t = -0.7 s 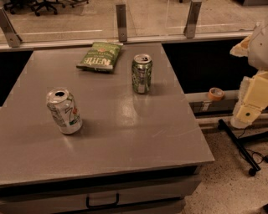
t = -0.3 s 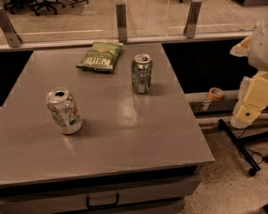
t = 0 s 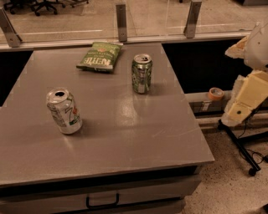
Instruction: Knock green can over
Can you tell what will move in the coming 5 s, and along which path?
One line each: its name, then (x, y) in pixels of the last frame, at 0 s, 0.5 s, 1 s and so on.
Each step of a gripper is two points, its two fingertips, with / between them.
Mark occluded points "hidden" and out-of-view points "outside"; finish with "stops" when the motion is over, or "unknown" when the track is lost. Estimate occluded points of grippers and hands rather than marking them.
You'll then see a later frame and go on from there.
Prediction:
green soda can: (142, 74) (142, 74) (142, 74) (142, 74) (142, 74) (142, 74) (142, 74) (142, 74) (142, 70) (140, 68) (133, 73)
robot gripper: (227, 122)/(226, 53) (192, 117)/(203, 58) (173, 114)/(189, 60) (162, 112)/(181, 61) (152, 111)/(173, 61) (145, 107)/(167, 64) (138, 104)/(160, 66) (133, 93)/(154, 61) (131, 79)/(146, 56) (130, 72)/(139, 56) (124, 79)/(130, 64)

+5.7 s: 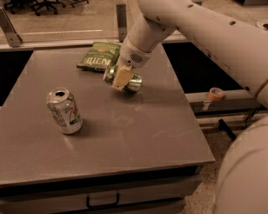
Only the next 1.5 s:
green soda can: (123, 79) (120, 90) (120, 96) (121, 98)
robot gripper: (116, 87)/(119, 74) (113, 99)/(115, 84) (114, 108)/(114, 86) (117, 114)/(114, 84)

